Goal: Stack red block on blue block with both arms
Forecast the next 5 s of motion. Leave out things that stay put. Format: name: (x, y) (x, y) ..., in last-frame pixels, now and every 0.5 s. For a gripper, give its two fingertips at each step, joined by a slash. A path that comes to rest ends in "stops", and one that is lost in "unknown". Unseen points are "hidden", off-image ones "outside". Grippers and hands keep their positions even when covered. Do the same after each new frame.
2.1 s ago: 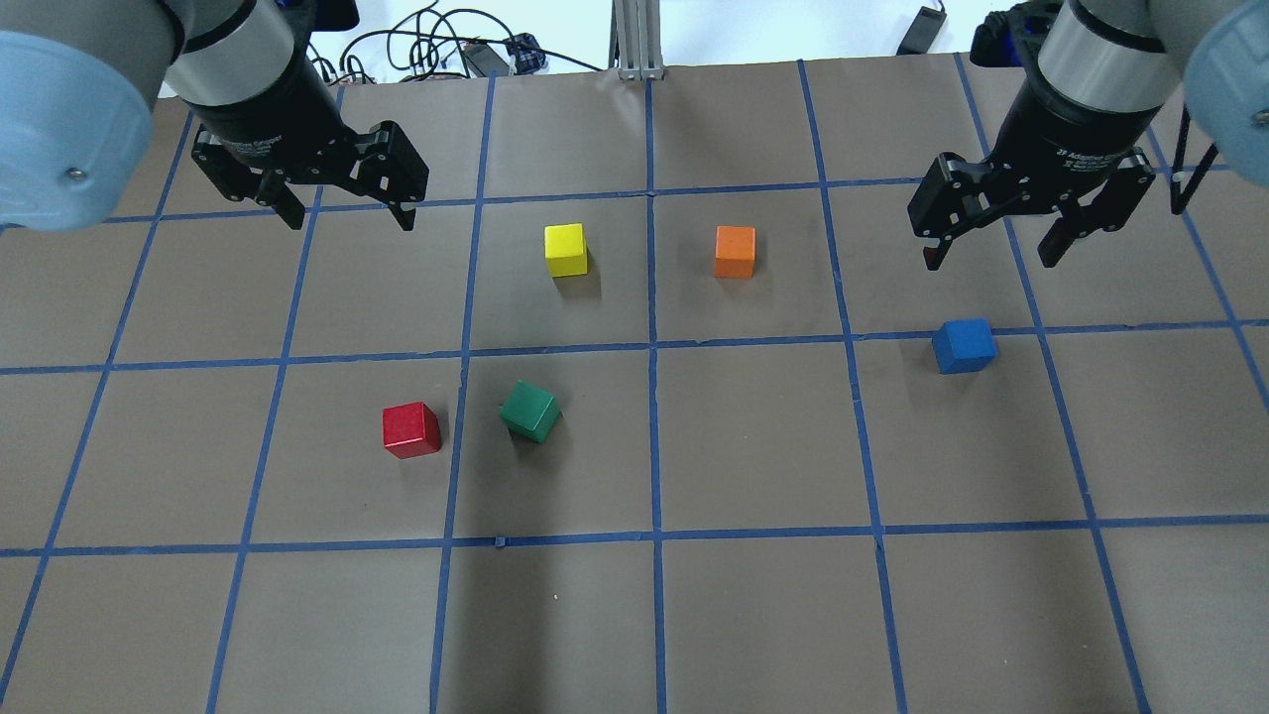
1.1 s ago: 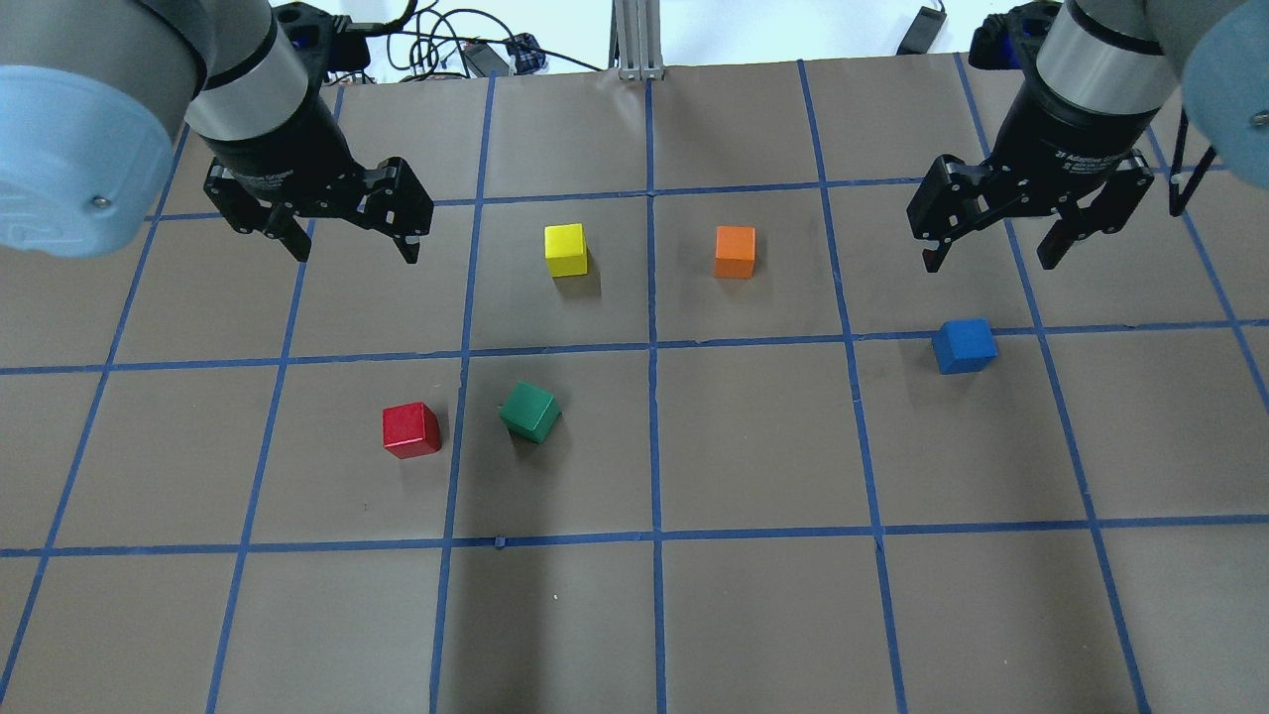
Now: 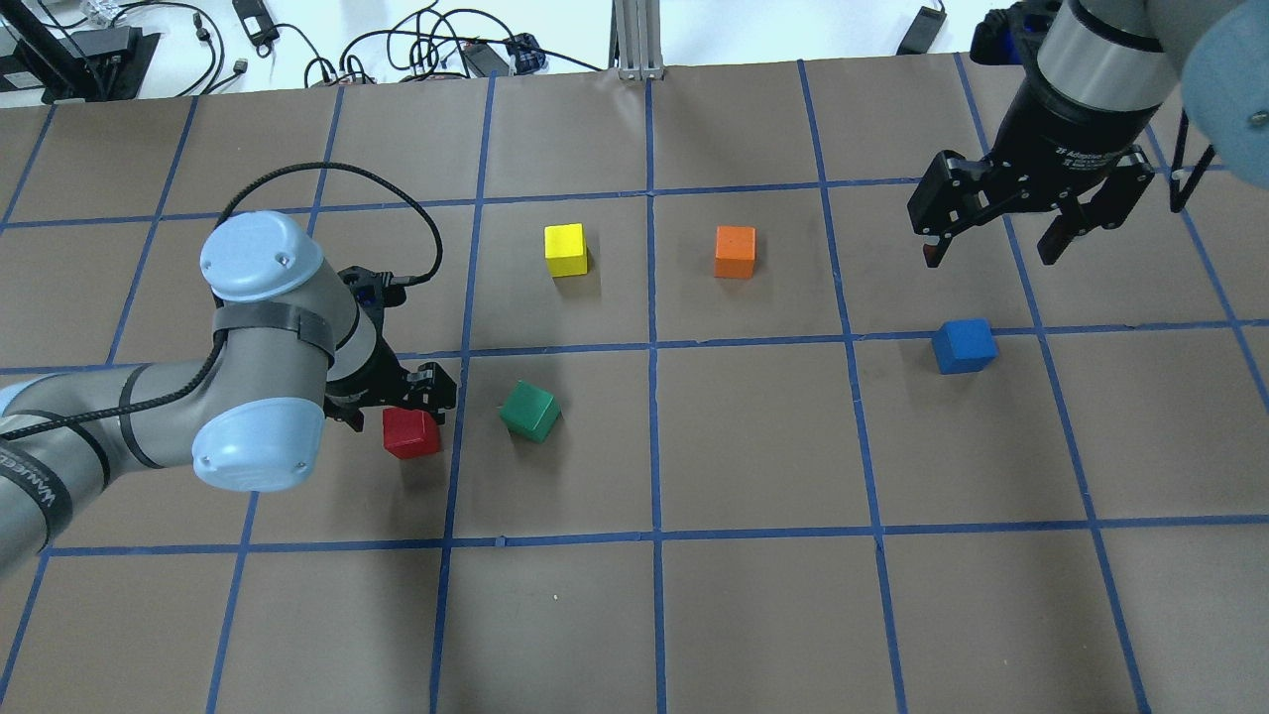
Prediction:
red block: (410, 430) (411, 427) (412, 403) (494, 379) (576, 355) (647, 336) (653, 338) stops
robot's left gripper: (360, 422)/(435, 414) (377, 435)/(446, 428) (392, 403)/(433, 400) (436, 305)/(478, 305) (553, 298)/(595, 301) (625, 333)/(665, 337) (613, 320)/(674, 325) (519, 251)/(596, 258) (339, 216)/(431, 224) (287, 230)/(388, 228) (317, 232)/(419, 226)
robot's right gripper: (932, 260)/(1038, 258) (932, 260)/(1038, 258) (932, 260)/(1038, 258) (932, 260)/(1039, 258) (933, 259)/(1039, 257) (932, 259)/(1038, 257) (928, 258)/(1034, 258) (920, 265)/(1022, 265) (881, 254)/(978, 257) (772, 254)/(861, 255) (687, 273)/(769, 279)

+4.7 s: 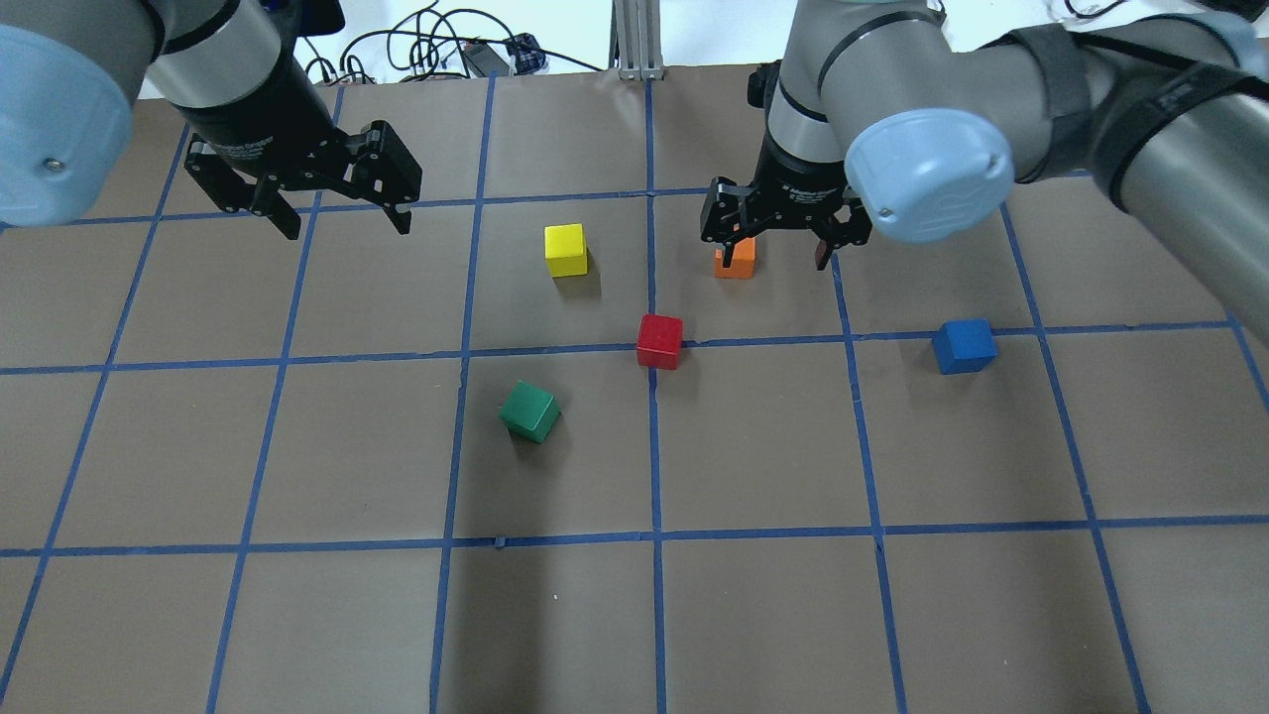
red block: (660, 341) (660, 341) (660, 341) (660, 341) (660, 341) (666, 340) (732, 319) (816, 315) (910, 328) (961, 330) (972, 326)
robot's left gripper: (298, 231)/(400, 224) (321, 232)/(423, 228) (321, 244)/(422, 240) stops
robot's right gripper: (733, 260)/(819, 263) (666, 287)/(745, 294) (637, 314)/(711, 320) (631, 324)/(701, 334) (632, 332)/(696, 342) (638, 338)/(678, 345) (679, 310)/(723, 318) (799, 311)/(848, 314) (893, 329)/(943, 328) (937, 332)/(984, 328) (951, 325)/(996, 318)

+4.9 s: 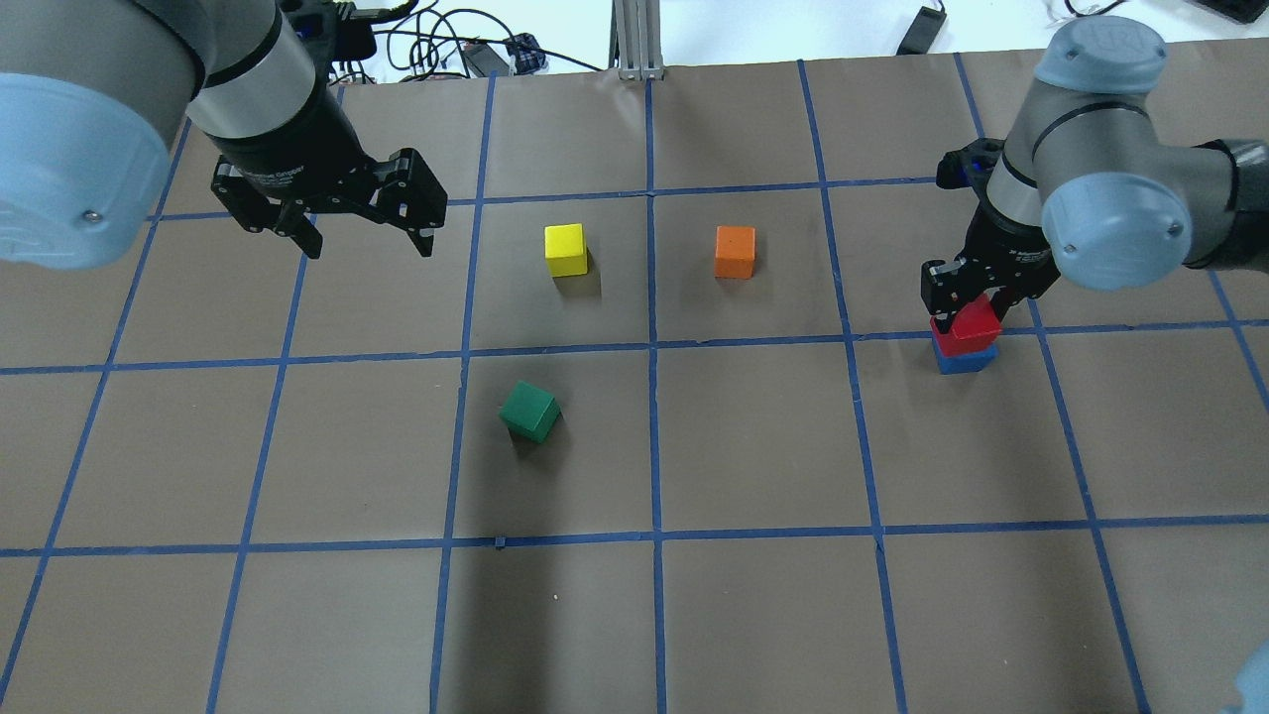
robot's right gripper: (944, 327)/(989, 320) (962, 327)/(1006, 320) (961, 332)/(1005, 324) (964, 332)/(1008, 325) (964, 331)/(1008, 325) (962, 329)/(1006, 323) (962, 328)/(1006, 323) (955, 328)/(1015, 320) (960, 308)/(1037, 298) (983, 274)/(1072, 265) (937, 252)/(1038, 246)

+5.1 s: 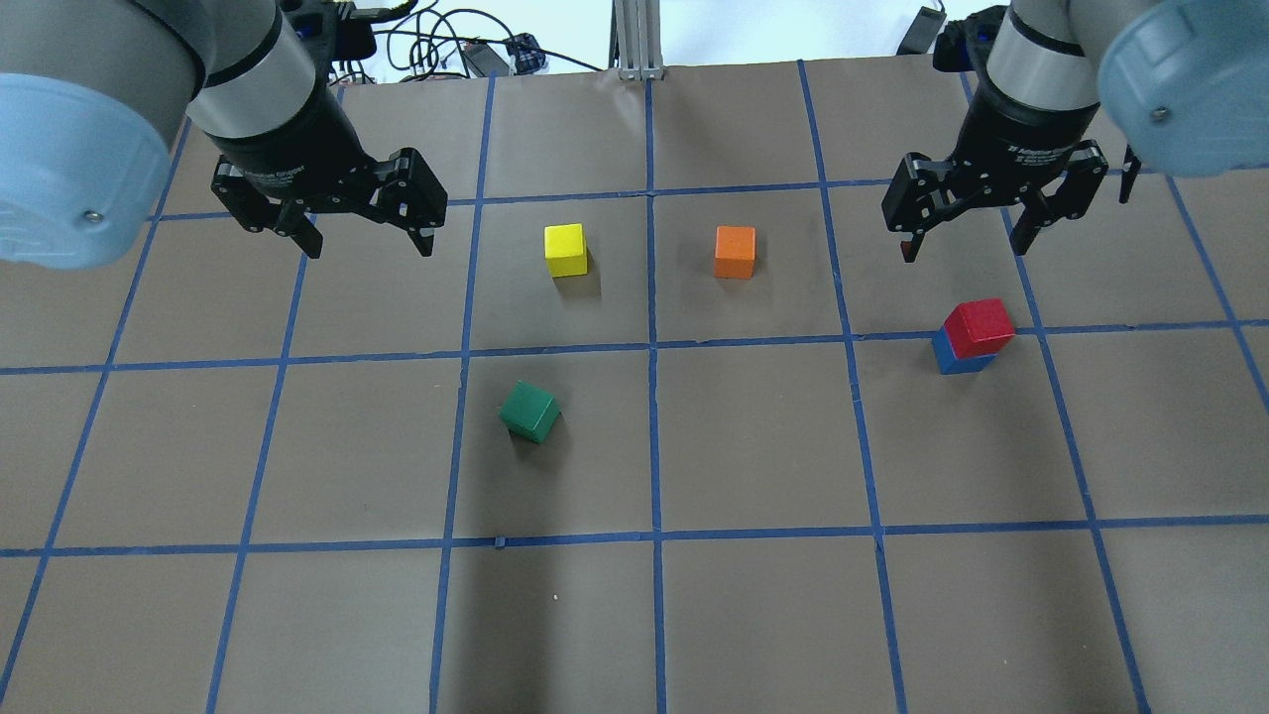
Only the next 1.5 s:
robot's right gripper: (911, 255)/(1012, 249) (885, 258)/(988, 258) stops

